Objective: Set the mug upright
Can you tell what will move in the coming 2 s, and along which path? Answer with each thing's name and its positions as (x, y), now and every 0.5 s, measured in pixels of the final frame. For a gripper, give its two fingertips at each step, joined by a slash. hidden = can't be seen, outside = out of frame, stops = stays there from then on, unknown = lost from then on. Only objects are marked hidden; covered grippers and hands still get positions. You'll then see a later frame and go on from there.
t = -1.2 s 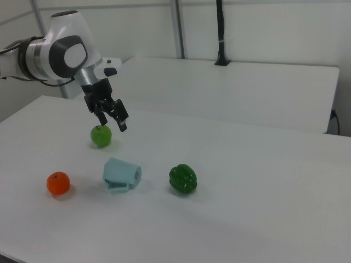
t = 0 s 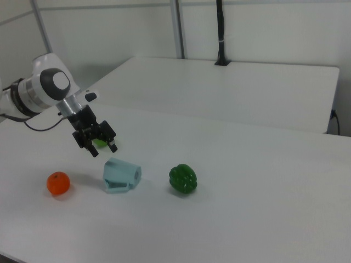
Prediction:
light blue mug: (122, 175) (120, 172) (117, 169) (118, 166) (118, 164)
black robot gripper: (95, 156)/(115, 151) (104, 159)/(119, 156) (112, 163)/(123, 160) (117, 161)/(127, 158) (121, 159)/(132, 156)

